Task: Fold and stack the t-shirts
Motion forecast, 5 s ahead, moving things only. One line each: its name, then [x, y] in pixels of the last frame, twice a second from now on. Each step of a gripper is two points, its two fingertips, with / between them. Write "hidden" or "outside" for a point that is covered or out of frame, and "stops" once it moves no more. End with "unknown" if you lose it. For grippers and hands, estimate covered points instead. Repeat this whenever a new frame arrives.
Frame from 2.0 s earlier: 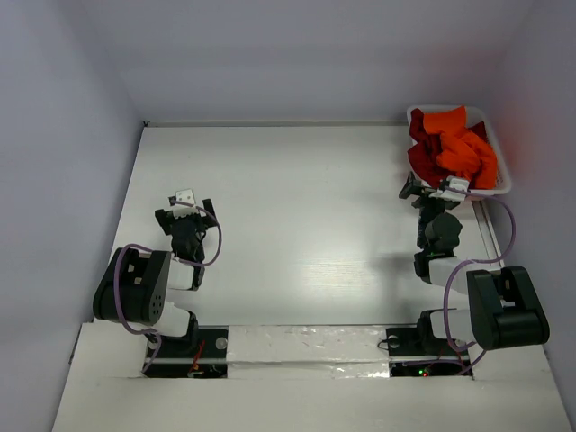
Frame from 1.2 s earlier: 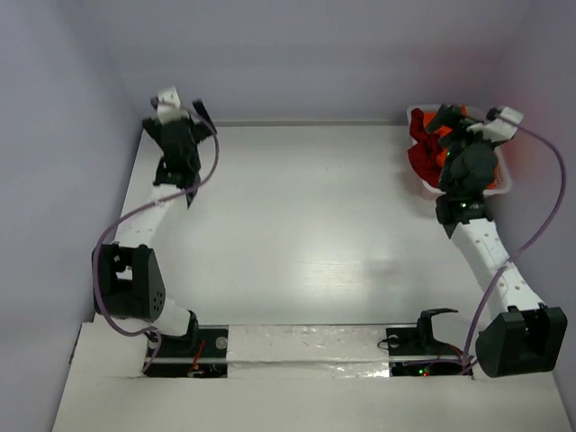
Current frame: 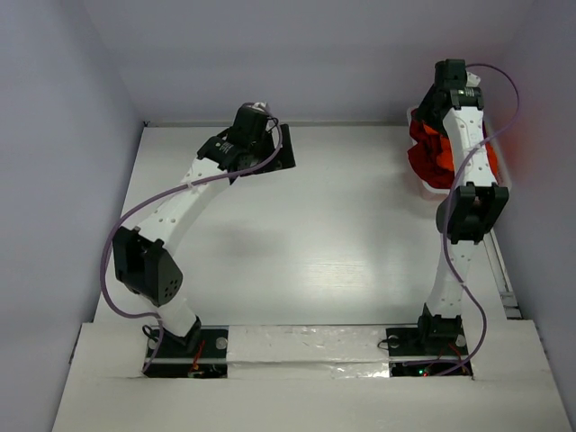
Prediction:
orange t-shirt: [461, 149] [461, 149] [461, 149] [461, 149] [461, 149] [461, 149] [438, 141] [324, 177] [274, 205] [301, 203] [284, 210]
robot's left gripper: [261, 168]/[295, 162] [259, 180]/[292, 174] [257, 192]/[290, 186] [257, 194]/[290, 187] [257, 196]/[291, 189] [258, 196]/[291, 189] [259, 204]/[291, 198] [254, 226]/[285, 218] [240, 230]/[271, 218] [226, 209]/[257, 193] [212, 207]/[244, 188]
robot's right gripper: [424, 123]/[445, 134] [419, 132]/[438, 141] [425, 124]/[443, 134] [423, 128]/[437, 136] [431, 126]/[439, 131] [436, 130]/[436, 130] [416, 113]/[416, 113] [319, 118]/[319, 118] [344, 132]/[344, 132] [343, 132]/[343, 132] [338, 138]/[338, 138]

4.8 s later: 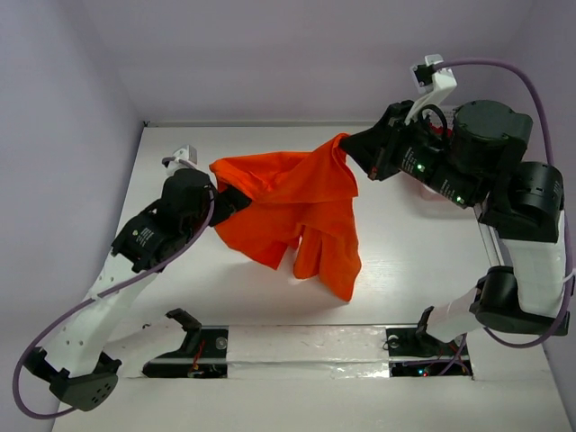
orange t-shirt: [291, 207] [275, 215] [271, 235] [269, 248] [269, 251] [268, 254] [271, 252] [278, 244] [285, 236] stops
robot's left gripper: [218, 207]/[251, 190] [202, 208]/[233, 187] [201, 232]/[233, 211] [194, 259]/[226, 238] [196, 249]/[231, 232] [194, 285]/[226, 266] [204, 274]/[237, 255] [203, 286]/[238, 272] [221, 299]/[257, 291] [233, 270]/[267, 263] [254, 232]/[287, 224]
robot's right gripper: [343, 135]/[343, 135] [328, 160]/[328, 160] [294, 192]/[294, 192] [264, 208]/[264, 208] [261, 208]/[261, 208] [253, 211]/[253, 211] [261, 206]/[261, 206] [285, 175]/[285, 175] [300, 160]/[300, 160] [303, 157]/[303, 157] [276, 193]/[276, 193]

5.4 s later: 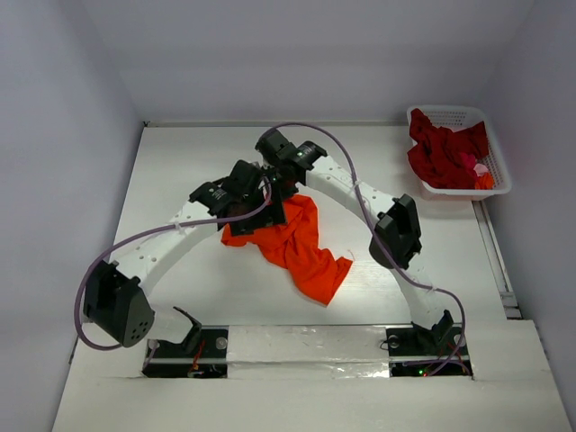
robot's left gripper: [254, 231]/[287, 223] [254, 224]/[285, 215] [268, 212]/[296, 204] [273, 214]/[300, 206] [267, 224]/[294, 216] [267, 208]/[294, 200] [270, 207]/[295, 199] [277, 206]/[294, 201] [280, 204]/[293, 200] stops
robot's right gripper: [272, 204]/[272, 204] [276, 190]/[276, 190] [284, 180]/[284, 180] [288, 171]/[288, 171] [286, 169]/[286, 169] [291, 166]/[291, 166] stops

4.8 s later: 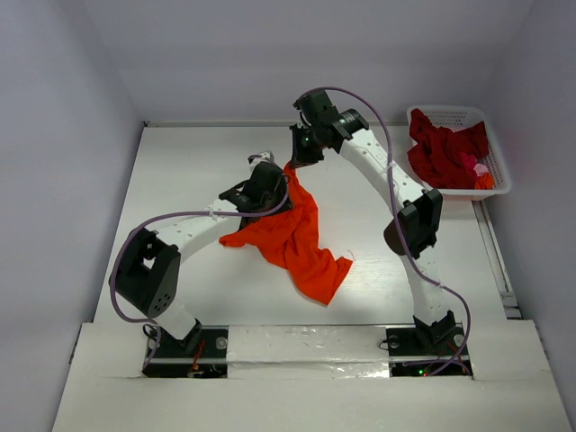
orange t-shirt: [288, 236] [288, 236] [287, 234] [281, 233] [267, 233] [257, 239] [250, 242] [251, 243] [250, 243] [249, 243] [249, 228]
robot's left gripper: [279, 205]/[291, 202] [283, 203]/[285, 202] [278, 190]/[280, 190] [244, 168]/[247, 167] [187, 178]/[190, 178] [153, 189]/[155, 187] [148, 202]/[150, 200] [153, 203]/[155, 202] [150, 206]/[152, 204] [148, 202]/[150, 201] [145, 195]/[147, 193]
robot's right gripper: [291, 167]/[291, 167] [291, 167]/[291, 167] [293, 167]/[293, 167] [283, 166]/[310, 165] [294, 180]/[322, 178] [301, 209]/[328, 208] [315, 240]/[335, 240] [309, 242]/[327, 243] [313, 254]/[329, 255] [321, 256]/[321, 256] [314, 216]/[314, 216]

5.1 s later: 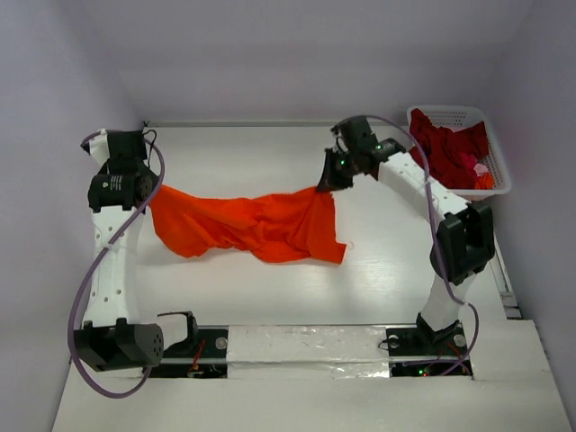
orange t-shirt: [249, 224] [256, 202] [268, 205] [280, 212] [280, 217] [285, 229] [288, 234] stops
robot's left gripper: [143, 187]/[145, 185] [140, 136]/[142, 134] [168, 166]/[170, 165] [184, 221]/[186, 219] [192, 229]/[194, 228] [194, 254]/[196, 252] [195, 257]/[197, 255] [193, 249]/[195, 247] stops
robot's right gripper: [317, 191]/[317, 191] [345, 137]/[345, 137] [353, 161]/[353, 161] [364, 220]/[364, 220] [361, 233]/[361, 233] [365, 261]/[365, 261] [358, 262]/[385, 269] [346, 232]/[367, 239] [351, 222]/[367, 228] [352, 220]/[367, 226] [351, 230]/[365, 235]

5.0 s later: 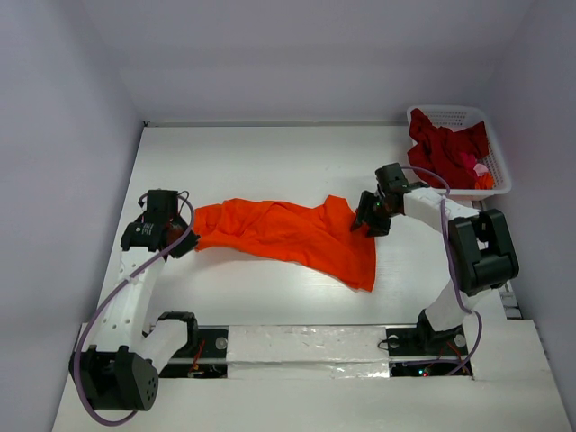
orange t-shirt: [291, 238] [291, 238] [291, 235] [294, 214] [279, 181] [277, 147] [275, 142] [269, 192] [265, 187] [262, 168] [259, 149]
robot's left gripper: [193, 246]/[195, 244] [192, 246]/[194, 244] [192, 245]/[194, 244] [181, 197]/[183, 195] [172, 129]/[174, 127] [179, 96]/[181, 94] [152, 71]/[154, 70] [129, 92]/[132, 90] [170, 64]/[171, 63] [165, 61]/[167, 59] [141, 98]/[143, 97]
robot's right gripper: [351, 229]/[365, 235] [355, 232]/[359, 234] [357, 233]/[357, 233] [358, 153]/[358, 153] [376, 110]/[376, 110] [377, 87]/[377, 87] [419, 75]/[419, 75] [432, 110]/[432, 110] [396, 84]/[396, 84] [397, 69]/[397, 69] [427, 114]/[427, 114]

